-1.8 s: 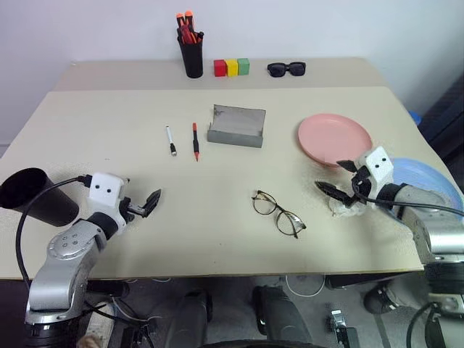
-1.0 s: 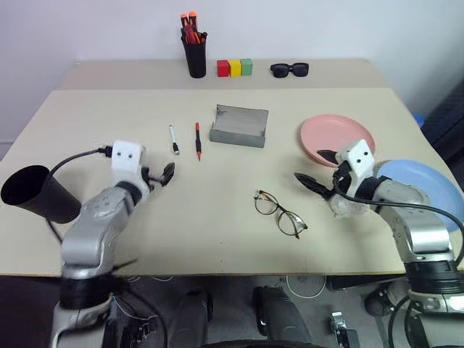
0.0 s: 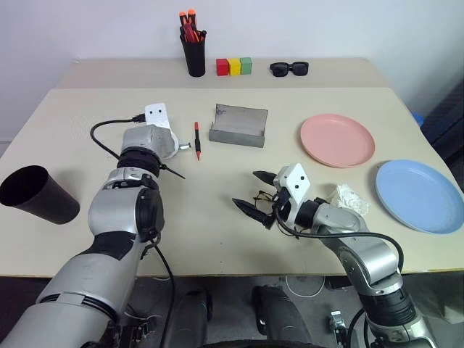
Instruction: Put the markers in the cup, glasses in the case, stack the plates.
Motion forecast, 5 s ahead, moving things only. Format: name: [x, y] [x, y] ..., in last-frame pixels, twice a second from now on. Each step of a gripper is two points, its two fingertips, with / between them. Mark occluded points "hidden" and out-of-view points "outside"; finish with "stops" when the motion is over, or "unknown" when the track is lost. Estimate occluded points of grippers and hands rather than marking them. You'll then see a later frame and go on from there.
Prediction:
red and black marker: [197, 141] [197, 141] [197, 141] [197, 141] [197, 141] [197, 141] [197, 141] [197, 141] [196, 140] [121, 102] hidden
left gripper: [169, 142]/[174, 142] [78, 88]/[84, 89] [6, 138]/[12, 135] [1, 164]/[7, 160] [8, 169]/[13, 165] [10, 177]/[19, 167] [0, 178]/[16, 152] [123, 142]/[146, 136] [180, 141]/[192, 141] [122, 109]/[128, 108] [55, 117]/[60, 114]
right gripper: [232, 199]/[252, 173] [211, 207]/[227, 178] [201, 212]/[213, 182] [198, 212]/[209, 183] [194, 209]/[204, 176] [190, 206]/[201, 170] [190, 206]/[200, 170] [214, 196]/[230, 171] [239, 190]/[258, 168] [232, 192]/[251, 168] [213, 198]/[228, 169]

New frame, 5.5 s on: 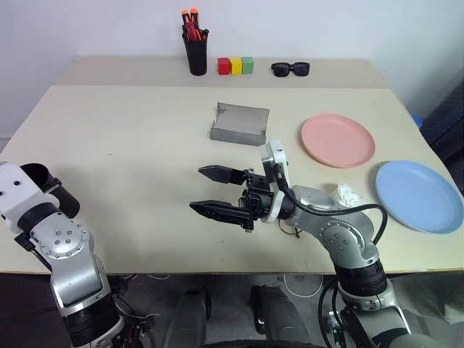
red and black marker: hidden [38, 158] [46, 164] [51, 167] [50, 168] [49, 169] [50, 168] [52, 167] [51, 168] [52, 166] [96, 144]
black cup: [40, 192] [40, 192] [40, 192] [40, 193] [40, 194] [36, 196] [34, 198] stops
left gripper: [3, 168]/[8, 165] [1, 179]/[11, 162] [0, 184]/[10, 161] [9, 144]/[39, 123] [32, 149]/[61, 128] [49, 179]/[62, 159] [50, 174]/[59, 161] [54, 172]/[59, 163] [55, 172]/[59, 166] [55, 170]/[59, 165] [96, 148]/[101, 145]
right gripper: [189, 204]/[198, 170] [189, 202]/[199, 169] [189, 202]/[199, 168] [189, 202]/[199, 168] [188, 200]/[198, 167] [188, 196]/[198, 164] [190, 193]/[200, 161] stops

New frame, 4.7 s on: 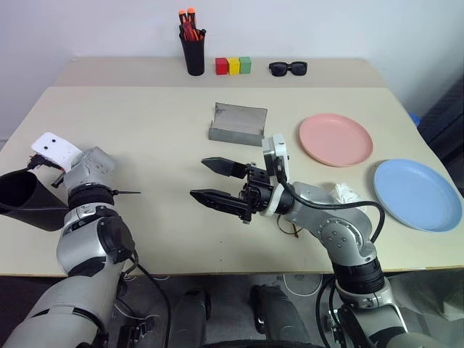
red and black marker: [52, 165] [116, 142] [141, 163] [142, 163] [142, 163] hidden hidden hidden [25, 186] stops
left gripper: [55, 169]/[59, 164] [115, 145]/[121, 143] [138, 163]/[145, 161] [133, 161]/[145, 155] [104, 152]/[111, 148] [30, 140]/[32, 136] [0, 159]/[0, 152] [0, 170]/[0, 154] [0, 180]/[0, 157] [97, 154]/[105, 147] [218, 122]/[236, 137]
right gripper: [190, 192]/[201, 161] [191, 193]/[202, 161] [192, 195]/[202, 163] [191, 193]/[201, 161] [190, 194]/[202, 162] [191, 199]/[202, 166] [190, 203]/[199, 169] [189, 202]/[199, 169] [188, 201]/[199, 168] [207, 191]/[222, 162] [231, 178]/[250, 155]

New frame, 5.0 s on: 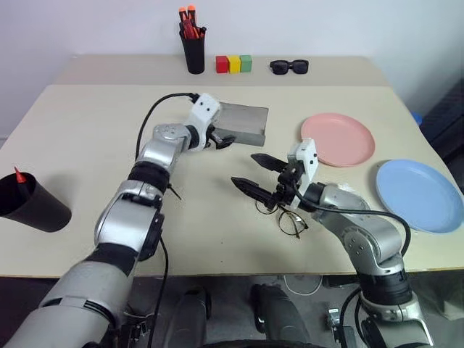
gray glasses case: [239, 126] [241, 125] [239, 124] [239, 125] [241, 128] [232, 122] [228, 119] [226, 117] [226, 117] [231, 120] [235, 123]
left gripper: [218, 122]/[236, 137] [228, 138]/[233, 144] [234, 142]/[238, 146] [230, 137]/[237, 143] [229, 138]/[234, 142] [231, 149]/[236, 153] [220, 136]/[238, 149] [211, 124]/[231, 134] [213, 123]/[228, 129] [220, 127]/[231, 132] [228, 132]/[234, 136]
right gripper: [231, 178]/[250, 155] [262, 184]/[288, 163] [257, 188]/[281, 165] [252, 190]/[276, 167] [250, 192]/[275, 171] [248, 191]/[274, 170] [246, 192]/[271, 170] stops

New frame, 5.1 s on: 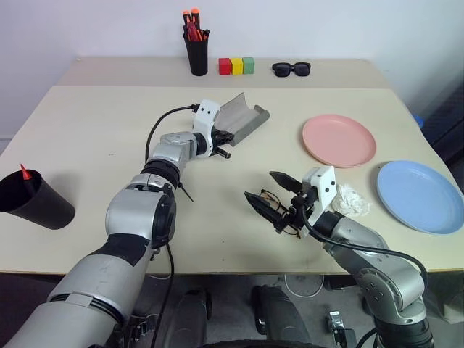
gray glasses case: [236, 123] [236, 123] [237, 124] [236, 132] [228, 154] [232, 167] [233, 163] stops
round-framed eyeglasses: [280, 214] [280, 214] [280, 214] [280, 214] [280, 214] [280, 214] [280, 214] [280, 213] [283, 208] [263, 180] [235, 152]
left gripper: [229, 133]/[234, 136] [231, 133]/[241, 136] [235, 134]/[247, 138] [233, 143]/[238, 146] [210, 169]/[212, 174] [208, 170]/[209, 185] [213, 164]/[219, 190] [216, 201]/[222, 230] [219, 199]/[228, 227] [202, 188]/[217, 212] [181, 176]/[201, 193]
right gripper: [244, 192]/[269, 172] [243, 193]/[268, 173] [246, 190]/[272, 171] [263, 177]/[292, 161] [267, 181]/[294, 162] [272, 189]/[297, 169] [278, 202]/[300, 180] [277, 210]/[290, 191] [282, 203]/[286, 199] [262, 174]/[266, 171] [234, 146]/[238, 143]

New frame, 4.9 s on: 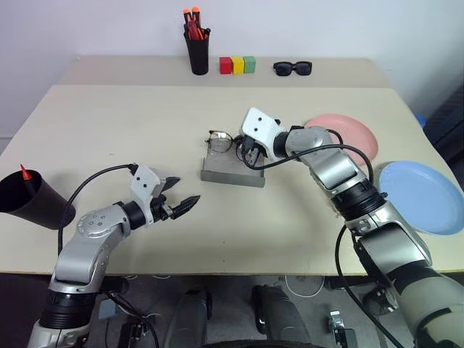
gray glasses case: [233, 163] [235, 166] [239, 167] [239, 167] [239, 167] [238, 167] [237, 167] [238, 167] [243, 173] [247, 185] [247, 189]
round-framed eyeglasses: [235, 146] [235, 172] [239, 174] [239, 174] [239, 174] [238, 174] [237, 174] [238, 174] [241, 180] [244, 185] hidden
left gripper: [181, 178]/[201, 196] [181, 167]/[202, 184] [201, 135]/[205, 137] [208, 129]/[212, 131] [215, 123]/[219, 126] [224, 127]/[227, 131] [229, 143]/[232, 147] [205, 127]/[209, 130] [214, 141]/[218, 144] [223, 163]/[226, 165] [227, 171]/[230, 175]
right gripper: [234, 140]/[238, 137] [233, 170]/[236, 166] [244, 172]/[255, 149] [253, 178]/[265, 156] [263, 185]/[275, 163] [268, 189]/[281, 168] [266, 191]/[279, 171] [257, 194]/[271, 173] [254, 197]/[267, 176] [253, 196]/[266, 175] [267, 185]/[278, 164]

